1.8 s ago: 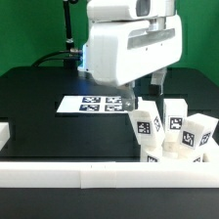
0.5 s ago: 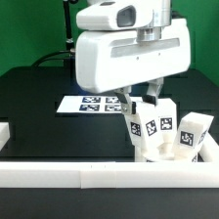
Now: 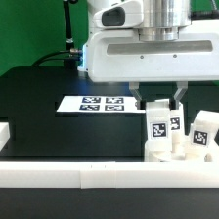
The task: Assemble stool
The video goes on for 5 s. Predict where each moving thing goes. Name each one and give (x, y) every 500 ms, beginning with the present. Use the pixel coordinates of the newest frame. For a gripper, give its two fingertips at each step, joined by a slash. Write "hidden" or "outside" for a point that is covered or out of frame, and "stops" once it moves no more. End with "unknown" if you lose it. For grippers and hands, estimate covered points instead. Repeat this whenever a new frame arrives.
white stool leg with tags: (158, 127) (179, 129) (185, 130) (190, 132) (195, 133) (195, 133) (195, 133) (195, 133) (195, 133) (194, 133) (191, 132)
white stool leg with tags: (171, 122) (153, 125) (153, 126) (152, 128) stops
white stool leg with tags: (202, 134) (202, 126) (197, 124) (193, 123) (188, 122) (188, 122) (188, 122) (188, 122) (188, 122) (189, 122) (190, 123)
gripper: (146, 110)/(169, 110) (172, 110)/(192, 113) (191, 110)/(203, 114) (188, 105)/(204, 114) (170, 87)/(205, 90) (160, 93)/(206, 92) (163, 99)/(206, 93) (171, 107)/(194, 97) (176, 114)/(179, 101) (197, 131)/(183, 116) (205, 134)/(191, 119)

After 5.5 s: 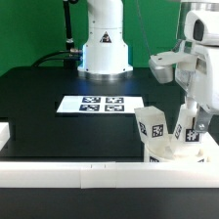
white stool leg with tags: (153, 128) (153, 128) (153, 128) (154, 129) (157, 132) (160, 135) stops
white stool leg with tags: (192, 123) (191, 123) (191, 123) (189, 123) (184, 122) (179, 122) (177, 122) (176, 122) (174, 122) stops
gripper: (199, 130)/(193, 122) (196, 130)/(194, 123) (187, 131)/(200, 126) (185, 129)/(207, 128) (184, 130)/(207, 133) (182, 128)/(198, 134) (189, 126)/(190, 132) (190, 118)/(192, 128) (195, 104)/(200, 114) (191, 103)/outside (184, 106)/outside

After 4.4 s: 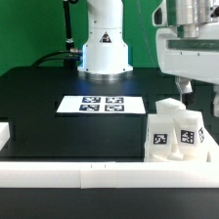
white stool leg with tags: (190, 133) (190, 133) (190, 133) (190, 133) (190, 133) (190, 133) (188, 133) (191, 134) (197, 134) (198, 134) (200, 135)
white stool leg with tags: (160, 136) (160, 136) (160, 136) (160, 136) (160, 136) (160, 136) (154, 134) (155, 135) (161, 136) (161, 136) (159, 135)
gripper: (191, 105)/(217, 113) (185, 105)/outside (187, 108)/outside (188, 112)/outside (195, 120)/(209, 111) (187, 126)/(203, 117) (190, 124)/(200, 119) (186, 123)/(204, 120) (189, 122)/(212, 123) (189, 120)/(210, 124) (195, 119)/(203, 124)

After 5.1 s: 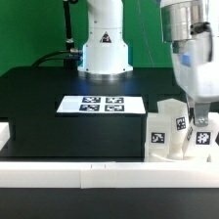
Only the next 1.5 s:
white stool leg with tags: (158, 135) (165, 134) (162, 135) (159, 136)
white stool leg with tags: (174, 123) (172, 121) (170, 121) (169, 121)
gripper: (197, 120)/(202, 125) (207, 120)/(201, 125) (208, 114)/(197, 122) (206, 92)/(192, 98)

